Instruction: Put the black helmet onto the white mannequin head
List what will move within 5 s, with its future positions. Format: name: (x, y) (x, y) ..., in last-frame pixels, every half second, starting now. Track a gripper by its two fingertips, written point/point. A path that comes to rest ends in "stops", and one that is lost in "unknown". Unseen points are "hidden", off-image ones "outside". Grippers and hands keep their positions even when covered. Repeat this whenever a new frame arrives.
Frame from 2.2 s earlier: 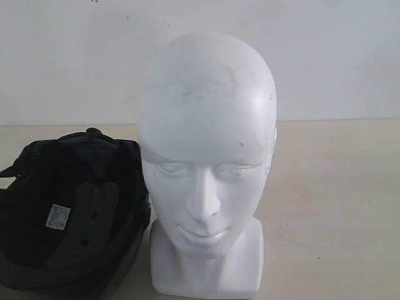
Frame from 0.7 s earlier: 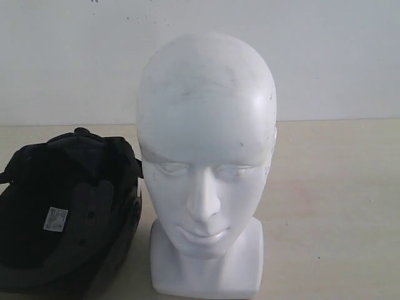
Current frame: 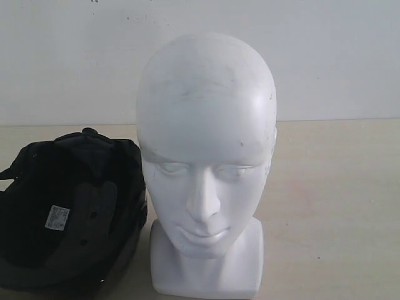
black helmet with tinted visor: (66, 214) (69, 214) (69, 214) (63, 214) (66, 214) (66, 214) (66, 214) (67, 212) (55, 210) (3, 211) hidden
left gripper: outside outside (102, 200)/(95, 219) (90, 221)/(81, 237) (123, 218)/(111, 238) (130, 206)/(121, 230) (124, 213)/(127, 241) (119, 217)/(128, 243) (102, 217)/(114, 236) (47, 209)/(56, 219) outside

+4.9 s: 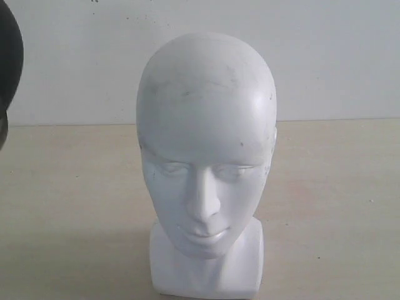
black helmet with tinted visor: hidden hidden hidden hidden hidden (38, 0) (128, 0) (272, 0) (296, 0) (297, 1) (292, 6)

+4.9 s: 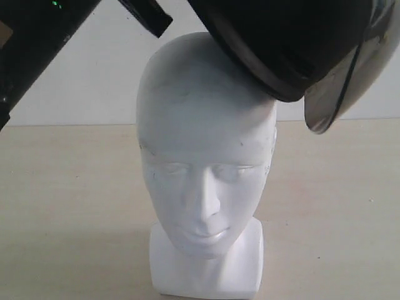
black helmet with tinted visor: (294, 3) (286, 16) (272, 22) (264, 24) (242, 37) (230, 50) (227, 54) (226, 52) (224, 45) (225, 44) (222, 56)
left gripper: outside outside (178, 0)/(188, 0) (167, 0)/(177, 1) (133, 0)/(144, 6) (124, 0)/(131, 22) (119, 2)/(127, 28) (121, 3)/(128, 29) (125, 3)/(132, 30) (132, 7)/(140, 34) (156, 39)/(161, 66)

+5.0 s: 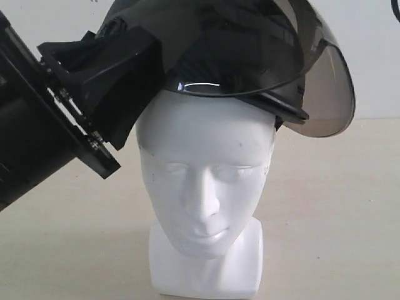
black helmet with tinted visor: (222, 56) (219, 70) (217, 71) (217, 71) (216, 72) (212, 92) (211, 105) (210, 116) (210, 121) stops
left gripper: (156, 39)/(161, 66) (138, 112)/(148, 134) (84, 122)/(104, 151) outside outside (150, 3)/(148, 9) (119, 1)/(114, 6) (63, 0)/(60, 6) (36, 4)/(35, 15) (39, 9)/(39, 26) (40, 17)/(41, 39)
right gripper: outside outside outside outside outside (166, 16)/(172, 30) (157, 45)/(163, 61) (160, 79)/(167, 98) (163, 101)/(172, 121) (162, 112)/(172, 131) (185, 102)/(196, 120)

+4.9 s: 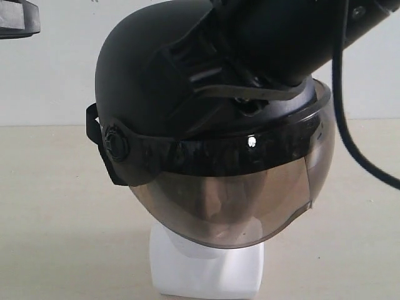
black helmet with tinted visor: (211, 122) (213, 122) (212, 122) (210, 122) (209, 122) (210, 122) (198, 118) (204, 119) stops
left gripper: (39, 9)/(39, 31) (46, 49)/(47, 71) (62, 73)/(64, 94) (83, 87)/(87, 106) (94, 82)/(97, 100) (96, 65)/(100, 82) (95, 56)/(99, 74) (48, 16)/(51, 26) outside outside outside
right gripper: (164, 118)/(175, 136) (271, 39)/(280, 53) (306, 22)/(316, 36) (293, 45)/(305, 62) (293, 62)/(305, 79) (303, 72)/(313, 88) (298, 85)/(309, 101) (313, 28)/(323, 45) outside outside outside

